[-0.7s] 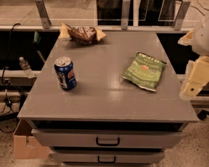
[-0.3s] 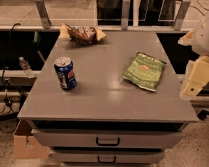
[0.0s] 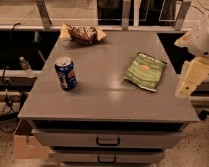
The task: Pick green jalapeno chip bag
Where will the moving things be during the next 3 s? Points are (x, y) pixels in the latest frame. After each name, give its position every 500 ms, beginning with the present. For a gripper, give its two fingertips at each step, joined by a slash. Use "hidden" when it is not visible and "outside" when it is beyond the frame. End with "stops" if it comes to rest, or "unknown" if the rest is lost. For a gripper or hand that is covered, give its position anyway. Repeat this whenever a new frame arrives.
green jalapeno chip bag: (144, 71) (144, 71) (144, 71) (144, 71) (143, 68) (142, 64) (141, 60)
robot gripper: (180, 96)/(175, 44) (166, 86)/(165, 44) (153, 78)/(157, 43) (146, 76)/(151, 50) (142, 72)/(147, 53) (140, 67)/(143, 55) (137, 61)/(139, 56)

